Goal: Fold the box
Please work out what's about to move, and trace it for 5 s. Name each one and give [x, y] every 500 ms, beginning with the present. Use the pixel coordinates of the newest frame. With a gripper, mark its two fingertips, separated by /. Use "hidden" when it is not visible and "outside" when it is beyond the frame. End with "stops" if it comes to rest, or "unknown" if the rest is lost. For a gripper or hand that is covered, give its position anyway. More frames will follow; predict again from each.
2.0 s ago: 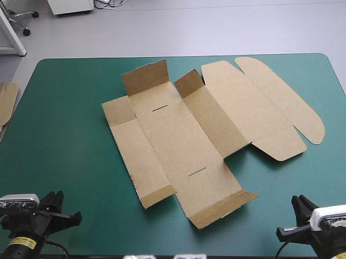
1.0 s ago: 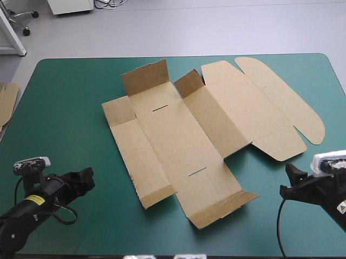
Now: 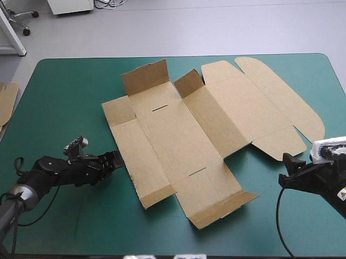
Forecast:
brown cardboard box: [208, 133] [208, 133] [210, 132] [212, 131] [214, 131] [215, 134] [214, 145] [182, 157] [168, 157] [175, 156] [180, 158]
left gripper: [124, 161]/[122, 167] [135, 160]/[132, 167] [142, 151]/[141, 153] [145, 152]/[144, 155] [147, 153]/[146, 156] [145, 143]/[144, 145] [135, 120]/[134, 120] [130, 96]/[129, 94] [147, 81]/[147, 78] [162, 85]/[162, 82] [169, 97]/[169, 94]
right gripper: [284, 154]/[312, 154] [285, 154]/[312, 154] [284, 154]/[311, 154] [284, 155]/[311, 154] [284, 155]/[310, 154] [284, 155]/[310, 154] [284, 155]/[310, 153] [282, 155]/[308, 153] [295, 154]/[321, 152] [307, 152]/[330, 149] [312, 148]/[333, 145]

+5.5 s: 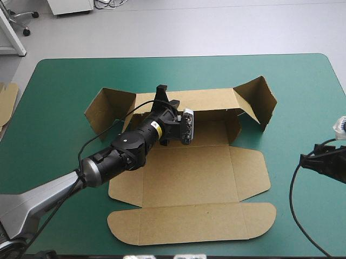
brown cardboard box: [185, 161] [185, 161] [184, 160] [184, 160] [184, 160] [184, 160] [182, 162] [181, 163] [178, 165] [178, 164] [175, 161]
left gripper: [175, 110]/[175, 106] [175, 108]/[175, 104] [174, 107]/[174, 104] [174, 107]/[174, 104] [174, 106]/[174, 103] [175, 106]/[175, 103] [174, 106]/[174, 103] [173, 106]/[173, 103] [172, 106]/[172, 102] [171, 104]/[171, 100] [165, 99]/[165, 96]
right gripper: [316, 145]/[335, 141] [304, 101]/[321, 100] [276, 69]/[289, 68] [258, 69]/[268, 69] [250, 79]/[256, 81] [246, 84]/[250, 86] [245, 85]/[248, 88] [247, 87]/[250, 90] [262, 89]/[263, 91] [293, 82]/[294, 85] [282, 72]/[284, 75]

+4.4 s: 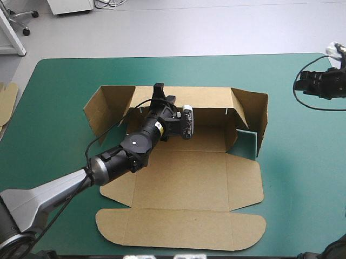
brown cardboard box: [178, 165] [175, 161] [173, 159] [172, 160] [171, 160] [171, 161] [170, 161] [169, 162] [169, 162] [170, 161] [173, 157]
left gripper: [172, 105]/[172, 101] [167, 100]/[167, 97] [162, 97]/[162, 93] [162, 97]/[162, 93] [162, 97]/[162, 93] [162, 97]/[162, 93] [162, 97]/[162, 93] [162, 97]/[162, 93] [162, 97]/[162, 94] [162, 97]/[162, 94] [165, 94]/[165, 91]
right gripper: [295, 85]/[296, 87] [286, 75]/[287, 77] [270, 66]/[272, 68] [251, 72]/[252, 74] [241, 83]/[241, 86] [235, 99]/[236, 102] [227, 105]/[228, 108] [221, 113]/[222, 115] [218, 117]/[219, 119] [215, 120]/[217, 122] [212, 113]/[214, 115]

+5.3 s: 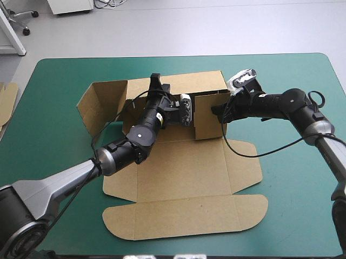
brown cardboard box: [174, 155] [177, 155] [181, 155] [184, 159] [189, 161] [190, 162] [199, 163] [209, 164] [212, 163] [208, 156] [206, 151]
left gripper: [167, 93]/[167, 90] [171, 93]/[171, 89] [176, 93]/[176, 88] [179, 98]/[179, 82] [184, 88]/[176, 72] [88, 32]/[68, 28] [50, 56]/[33, 54] [30, 99]/[18, 97] [31, 115]/[24, 114] [32, 115]/[28, 115] [32, 116]/[29, 115]
right gripper: [211, 108]/[212, 111] [216, 108]/[219, 108] [220, 108]/[225, 106] [219, 106]/[225, 105] [222, 101]/[228, 100] [223, 100]/[229, 99] [231, 96]/[237, 95] [241, 90]/[247, 90] [242, 94]/[247, 94] [236, 95]/[243, 94] [235, 87]/[244, 86]

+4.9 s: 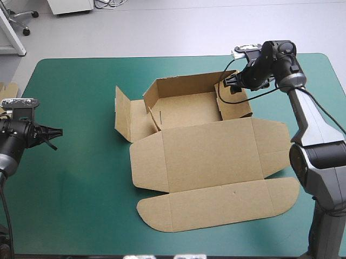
brown cardboard box: [206, 151] [206, 151] [206, 151] [206, 151] [206, 151] [211, 151] [212, 145] [209, 137] [207, 130] [208, 130] [212, 129]
left gripper: [32, 115]/[29, 115] [32, 116]/[29, 115] [32, 116]/[29, 115] [33, 115]/[30, 114] [33, 115]/[30, 114] [38, 116]/[35, 116] [59, 117]/[57, 116] [89, 117]/[88, 116] [117, 114]/[116, 112] [133, 97]/[132, 95] [143, 86]/[142, 84]
right gripper: [232, 92]/[242, 90] [241, 82]/[249, 82] [237, 102]/[247, 102] [236, 101]/[250, 98] [237, 99]/[247, 98] [242, 96]/[248, 95] [247, 88]/[252, 87] [251, 79]/[255, 79] [254, 72]/[258, 73] stops

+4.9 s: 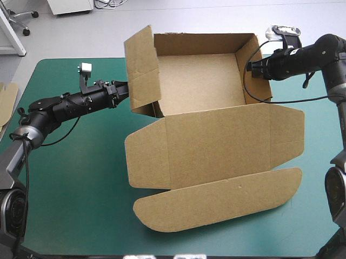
brown cardboard box: [211, 128] [212, 129] [208, 125] [200, 126] [198, 128] [197, 131] [187, 129] [186, 133] [184, 140] [183, 148] [185, 155]
left gripper: [142, 88]/[141, 86] [145, 80]/[145, 77] [147, 74]/[146, 71] [150, 74]/[150, 70] [146, 77]/[146, 73] [149, 84]/[149, 81] [149, 89]/[149, 86] [147, 96]/[146, 94] [142, 100]/[137, 100] [140, 105]/[134, 105] [145, 111]/[139, 111]
right gripper: [252, 73]/[257, 74] [252, 73]/[257, 73] [251, 71]/[255, 71] [241, 72]/[246, 73] [238, 75]/[242, 75] [234, 77]/[238, 77] [229, 78]/[234, 79] [226, 82]/[230, 82] [225, 90]/[229, 90] [225, 98]/[229, 98] [226, 105]/[230, 105]

